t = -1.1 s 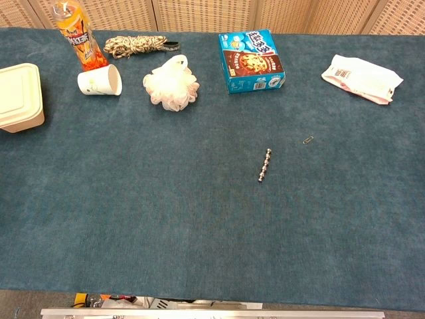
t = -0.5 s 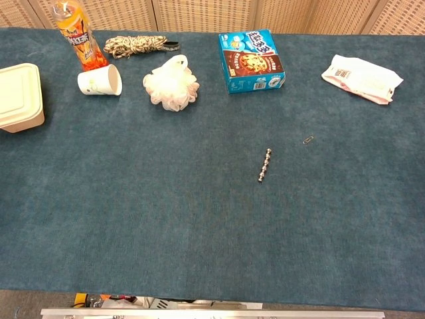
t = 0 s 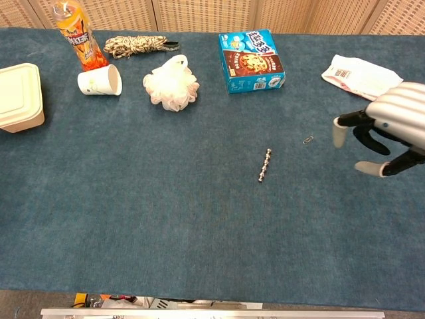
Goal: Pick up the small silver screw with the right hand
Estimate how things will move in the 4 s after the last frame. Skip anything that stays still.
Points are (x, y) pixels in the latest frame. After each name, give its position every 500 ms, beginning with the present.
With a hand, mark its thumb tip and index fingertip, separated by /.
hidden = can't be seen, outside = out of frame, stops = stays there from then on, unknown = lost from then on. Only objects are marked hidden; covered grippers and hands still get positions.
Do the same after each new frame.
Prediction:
small silver beaded screw: (265, 165) (265, 165) (265, 165) (265, 165) (265, 165) (267, 165) (271, 157) (288, 135) (306, 125)
right robot hand: (357, 166)/(339, 146) (300, 170)/(284, 158) (280, 177)/(267, 167) (273, 179)/(262, 171) (267, 181)/(258, 173) (266, 179)/(261, 173) (268, 171)/(263, 165) (283, 151)/(280, 142) (298, 140)/(296, 131)

